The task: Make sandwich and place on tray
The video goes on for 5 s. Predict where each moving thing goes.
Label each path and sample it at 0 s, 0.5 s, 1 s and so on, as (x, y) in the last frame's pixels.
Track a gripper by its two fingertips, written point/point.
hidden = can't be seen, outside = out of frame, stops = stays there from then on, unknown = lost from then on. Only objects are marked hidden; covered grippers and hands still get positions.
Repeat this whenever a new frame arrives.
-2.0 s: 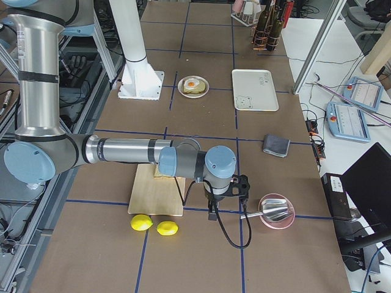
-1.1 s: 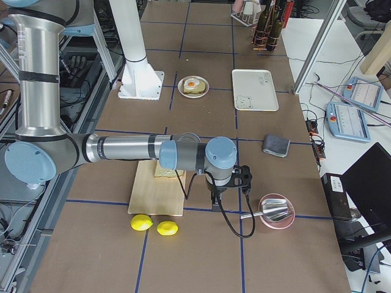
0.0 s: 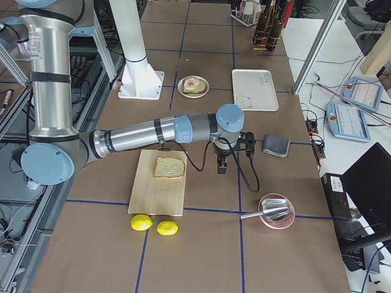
plain bread slice: (169, 168) (169, 168) (169, 168) (169, 168) (169, 168) (169, 168) (170, 164) (172, 158) (178, 144) (192, 119) (198, 99)
robot's left gripper: (238, 13)/(235, 17) (236, 21)/(234, 25) (233, 29)/(231, 32) (230, 32)/(229, 35) stops
robot's right gripper: (219, 149)/(219, 168) (207, 149)/(206, 168) (190, 156)/(186, 174) (179, 164)/(175, 180) (172, 169)/(168, 184) (168, 173)/(166, 182) (167, 175)/(166, 181) (169, 172)/(168, 175) (176, 151)/(176, 154) (192, 125)/(192, 126) (198, 91)/(198, 92)

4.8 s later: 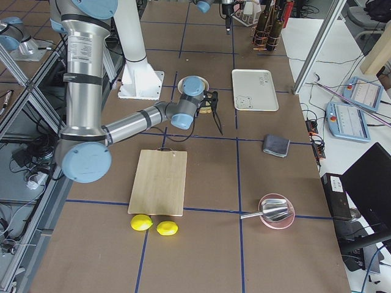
plain bread slice: (199, 105) (197, 92) (195, 83) (195, 83) (195, 83) (195, 83) (195, 83) (195, 83) (195, 83) hidden hidden
white plate with toast and fried egg: (193, 87) (193, 87) (193, 87) (193, 87) (193, 87) (193, 87) (193, 87) (193, 87) (193, 87) (197, 84) (203, 80)
robot's left gripper: (230, 32)/(229, 35) (229, 34)/(229, 37) (229, 34)/(229, 38) (228, 36)/(227, 40) (219, 50)/(219, 54) (205, 63)/(205, 68) (196, 74)/(196, 77) (194, 77)/(194, 79) (192, 79)/(192, 80) (191, 79)/(191, 79) (198, 73)/(198, 73)
robot's right gripper: (198, 104)/(198, 106) (196, 83)/(196, 84) (194, 85)/(194, 86) (195, 84)/(194, 88) (204, 78)/(202, 90) (213, 86)/(213, 97) (219, 90)/(220, 102) (220, 89)/(220, 102) (220, 89)/(220, 102) (220, 90)/(220, 102) (224, 100)/(225, 113)

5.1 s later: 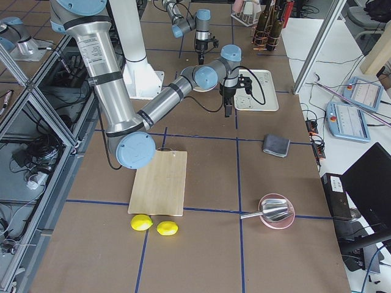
plain bread slice: hidden hidden (253, 71) (262, 76) (261, 79) (259, 82) stops
white plate with toast and fried egg: (203, 80) (229, 76) (250, 75) (259, 80) (258, 83) (257, 87) stops
robot's left gripper: (200, 71)/(200, 72) (223, 65)/(223, 66) (240, 68)/(241, 68) (247, 75)/(247, 75) (244, 78)/(245, 79) (235, 64)/(242, 66) (239, 38)/(240, 44) (247, 15)/(244, 23) outside/(237, 3) outside/(227, 1) outside/(224, 0)
robot's right gripper: (224, 102)/(226, 115) (231, 124)/(237, 138) (234, 152)/(241, 168) (236, 156)/(242, 174) (238, 158)/(245, 177) (237, 160)/(244, 178) (229, 170)/(232, 191) (216, 179)/(217, 200) (214, 181)/(214, 203) (214, 182)/(213, 204) (212, 183)/(211, 205)

